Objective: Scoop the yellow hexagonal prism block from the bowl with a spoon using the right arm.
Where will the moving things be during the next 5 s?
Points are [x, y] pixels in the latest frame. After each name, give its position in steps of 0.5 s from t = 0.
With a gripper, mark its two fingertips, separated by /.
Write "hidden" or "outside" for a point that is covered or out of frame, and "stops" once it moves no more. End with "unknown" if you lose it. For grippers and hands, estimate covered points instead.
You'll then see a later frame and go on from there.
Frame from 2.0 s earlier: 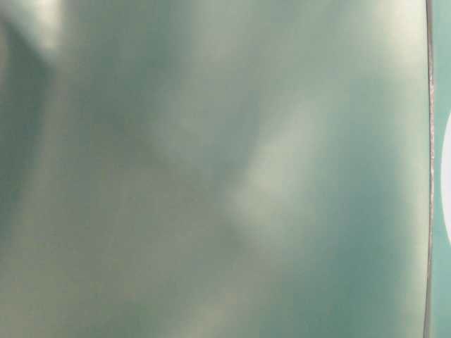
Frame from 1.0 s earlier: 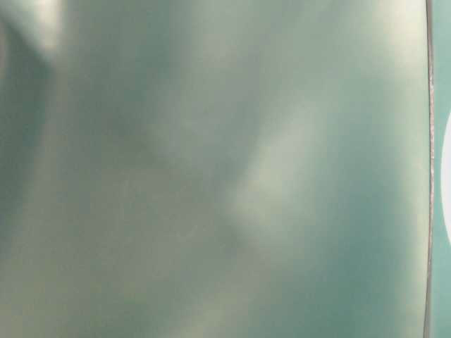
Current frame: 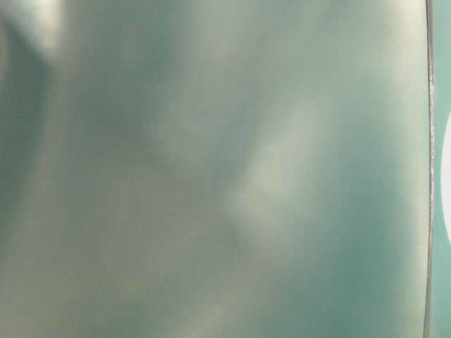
red spoon: hidden hidden hidden [422, 109] hidden hidden hidden hidden hidden [437, 186] [394, 212]
robot's right gripper: outside outside [334, 52]/[346, 56] [367, 80]/[374, 80] [394, 81]/[395, 82] [429, 75]/[424, 75] outside/[444, 96] outside/[443, 140] [429, 174]/[425, 165] [403, 187]/[401, 177] [350, 186]/[354, 177]

